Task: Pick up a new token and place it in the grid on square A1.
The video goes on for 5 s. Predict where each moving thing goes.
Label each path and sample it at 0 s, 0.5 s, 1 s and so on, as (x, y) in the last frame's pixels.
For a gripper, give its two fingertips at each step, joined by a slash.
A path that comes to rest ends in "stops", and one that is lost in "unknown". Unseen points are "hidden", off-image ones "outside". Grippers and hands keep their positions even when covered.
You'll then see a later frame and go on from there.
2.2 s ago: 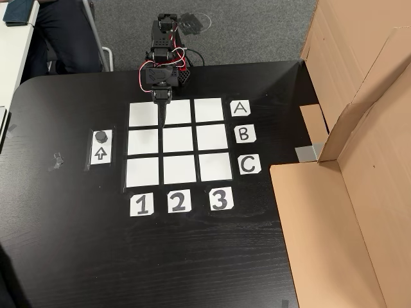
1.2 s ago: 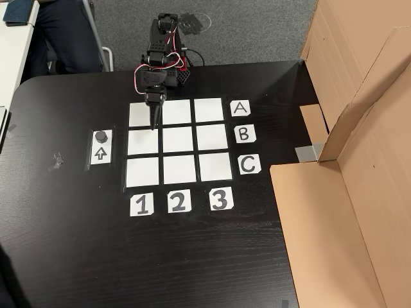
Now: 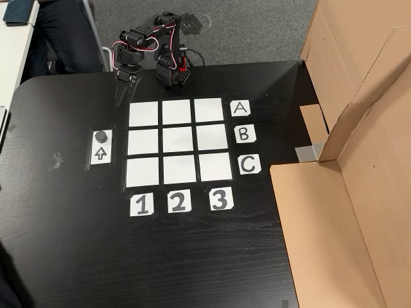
robot gripper: (117, 107)/(129, 103) (110, 110)/(124, 103) (99, 117)/(115, 108) (91, 126)/(108, 115) (91, 133)/(106, 122) (93, 139)/(107, 127) (95, 142)/(108, 130) (95, 143)/(108, 131) (97, 143)/(107, 132) (99, 141)/(107, 132) (100, 139)/(106, 132)

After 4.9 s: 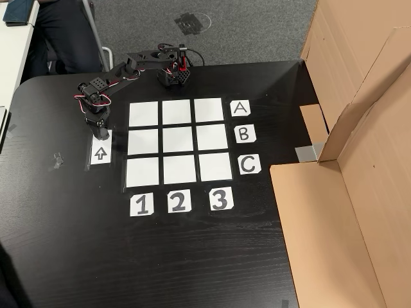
dark grey token: (103, 134) (102, 131) (101, 125) (120, 121) (141, 109) (150, 98) (142, 100) (141, 100) (141, 101) (140, 105) (141, 107)
robot gripper: (100, 139)/(107, 132) (99, 136)/(105, 129) (97, 130)/(104, 123) (117, 126)/(122, 119) (139, 113)/(142, 107) (148, 102)/(151, 97) (141, 104)/(144, 98) (140, 103)/(143, 98) (141, 104)/(142, 98) (141, 108)/(141, 102) (141, 110)/(141, 104)

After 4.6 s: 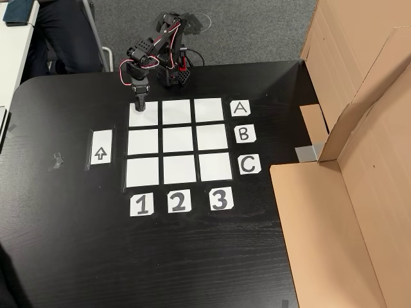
robot gripper: (141, 109)/(141, 103) (142, 111)/(141, 104) (143, 112)/(142, 106) (143, 114)/(142, 107) (143, 117)/(142, 107) (143, 117)/(141, 106) (141, 111)/(141, 101) (144, 110)/(144, 102) (156, 120)/(156, 114) (163, 130)/(164, 126) (169, 134)/(169, 131)

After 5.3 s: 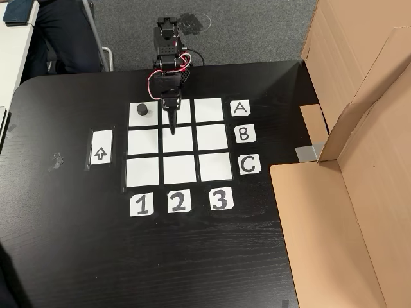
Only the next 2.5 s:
robot gripper: (173, 135)/(173, 132) (176, 118)/(175, 115) (178, 100)/(177, 98) (156, 84)/(161, 90) (136, 74)/(143, 85) (138, 78)/(145, 87)

